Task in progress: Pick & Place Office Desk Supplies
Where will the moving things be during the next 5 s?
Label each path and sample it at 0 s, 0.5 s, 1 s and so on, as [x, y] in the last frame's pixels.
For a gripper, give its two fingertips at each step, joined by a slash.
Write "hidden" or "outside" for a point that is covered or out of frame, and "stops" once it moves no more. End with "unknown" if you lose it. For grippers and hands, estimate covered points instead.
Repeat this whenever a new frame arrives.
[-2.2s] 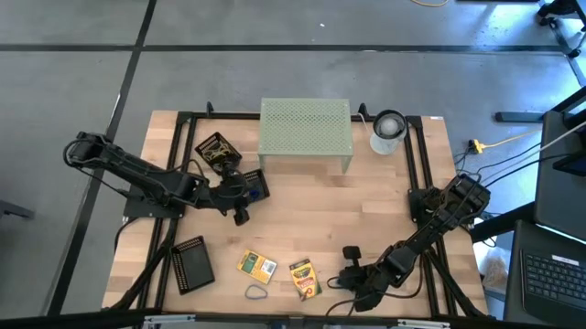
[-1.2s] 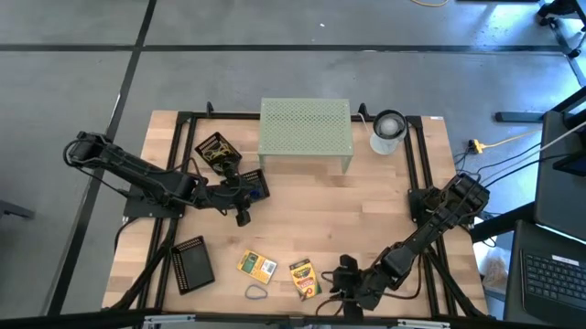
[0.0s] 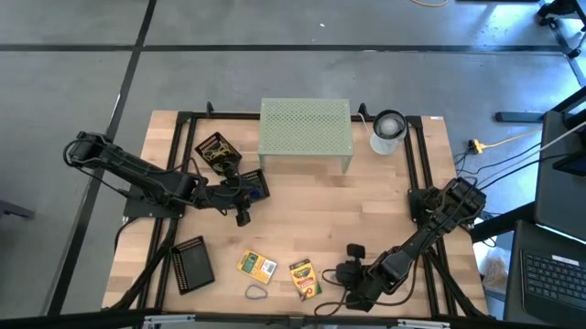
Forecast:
blue rubber band: hidden hidden hidden [284, 249] [276, 252] [270, 255] [270, 255] [270, 256] [271, 245] [272, 205] hidden
robot's left gripper: [261, 189]/[263, 196] [261, 189]/[263, 197] [265, 222]/[263, 231] [271, 243]/[268, 253] [271, 251]/[266, 264] [272, 250]/[267, 262] [270, 255]/[269, 257] [269, 256]/[269, 256] [270, 254]/[270, 254] [271, 197]/[271, 197] [246, 162]/[246, 162]
robot's right gripper: [339, 277]/[339, 271] [336, 273]/[336, 272] [309, 261]/[310, 261] [284, 252]/[284, 252] [277, 260]/[277, 260] [273, 259]/[273, 259] [272, 259]/[272, 258] [272, 258]/[272, 257] [274, 263]/[276, 244] [290, 271]/[290, 248] [295, 272]/[294, 252]

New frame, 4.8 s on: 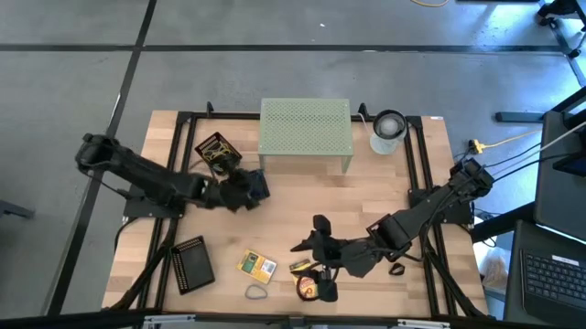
robot's left gripper: [259, 172]/[259, 172] [226, 148]/[227, 148] [213, 136]/[214, 137] [206, 137]/[214, 140] [230, 148]/[236, 152] [251, 165]/[256, 170] [256, 179]/[259, 186] [255, 190]/[258, 197] stops
robot's right gripper: [292, 273]/[291, 252] [299, 269]/[298, 251] [301, 267]/[301, 250] [303, 268]/[303, 251] [346, 275]/[352, 262] [384, 280]/[392, 269] [391, 273]/[399, 263] [391, 279]/[399, 270] [394, 276]/[396, 273] [391, 274]/[391, 273] [346, 266]/[346, 265]

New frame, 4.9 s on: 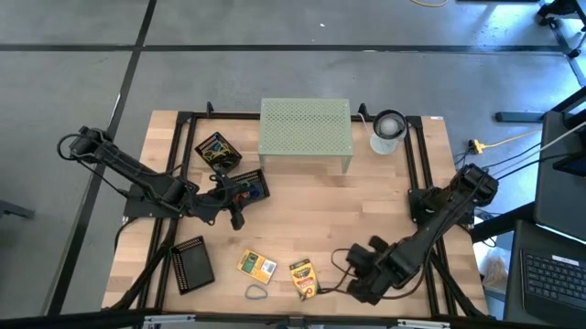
black elastic band: hidden [318, 236] [298, 235] [292, 239] [285, 240] [279, 241] [277, 242] [277, 242] [277, 243] [276, 242] [276, 237]
robot's left gripper: [255, 190]/[258, 197] [255, 190]/[258, 197] [270, 215]/[270, 224] [281, 232]/[278, 248] [280, 243]/[275, 259] [278, 248]/[274, 262] [279, 245]/[276, 254] [281, 231]/[280, 242] [280, 240]/[278, 249] [280, 243]/[280, 243] [280, 243]/[280, 243]
robot's right gripper: [357, 270]/[357, 270] [314, 239]/[314, 239] [294, 240]/[294, 239] [288, 244]/[288, 243] [279, 246]/[279, 245] [273, 242]/[273, 241] [272, 242]/[272, 242] [273, 246]/[273, 246] [273, 247]/[273, 247] [273, 248]/[273, 246] [280, 259]/[280, 246]

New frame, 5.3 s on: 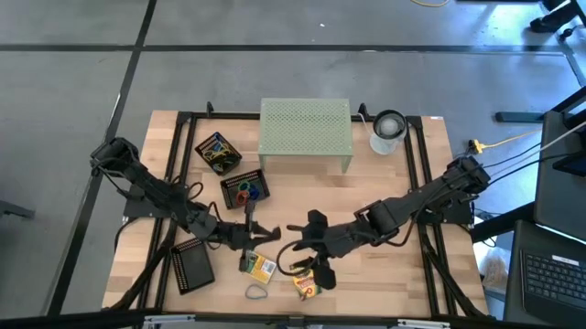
blue rubber band: [217, 147] [217, 147] [217, 147] [217, 147] hidden hidden hidden hidden [239, 164] stops
black elastic band: [276, 233] hidden hidden hidden hidden hidden hidden hidden [244, 172] stops
black basket of thin rubber bands: [218, 154] [218, 154] [218, 154] [218, 154] [219, 154] [224, 158] [239, 170] stops
black basket of colorful rings: [244, 189] [244, 189] [244, 189] [244, 189] [244, 189] [246, 192] [254, 203] stops
robot's left gripper: [280, 238]/[280, 238] [265, 194]/[265, 195] [247, 174]/[247, 174] [225, 159]/[225, 159] [216, 151]/[221, 153] [219, 152]/[224, 157] [251, 175]/[254, 181] [257, 187]/[258, 193] [243, 233]/[246, 241] [239, 249]/[243, 258] [245, 257]/[248, 266]
robot's right gripper: [294, 266]/[294, 251] [298, 269]/[298, 256] [297, 265]/[297, 252] [297, 265]/[297, 252] [297, 265]/[297, 252] [297, 265]/[296, 252] [296, 266]/[296, 254] [298, 267]/[297, 254] [304, 274]/[303, 262] stops

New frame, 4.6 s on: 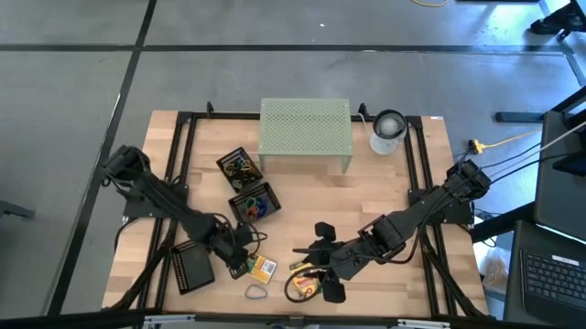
yellow box with barcode: [256, 266] [256, 270] [255, 274] [259, 258] [271, 231] [273, 228] [252, 243] [209, 251] [188, 253] [194, 256] [196, 257]
robot's left gripper: [240, 251]/[245, 261] [245, 258]/[248, 266] [245, 263]/[245, 263] [248, 260]/[248, 260] [258, 230]/[258, 231] [263, 221]/[263, 221] [239, 247]/[239, 247] [200, 249]/[200, 249] [181, 249]/[181, 249] [187, 259]/[188, 259] [188, 257]/[188, 259]

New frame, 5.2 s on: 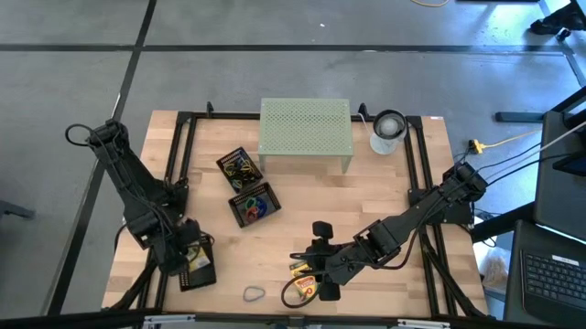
robot's left gripper: [184, 249]/[185, 253] [180, 239]/[181, 245] [193, 236]/[195, 241] [227, 250]/[227, 255] [270, 259]/[268, 269] [291, 252]/[291, 263] [297, 252]/[296, 263] [296, 252]/[295, 262] [293, 256]/[292, 267] [296, 255]/[295, 263] [296, 256]/[295, 262]
robot's right gripper: [301, 272]/[301, 259] [301, 271]/[301, 258] [313, 268]/[313, 257] [317, 262]/[316, 251] [319, 273]/[319, 262] [325, 310]/[324, 299] [325, 315]/[323, 305] [318, 308]/[316, 297] [315, 303]/[313, 292] [313, 300]/[312, 290] [312, 298]/[311, 288]

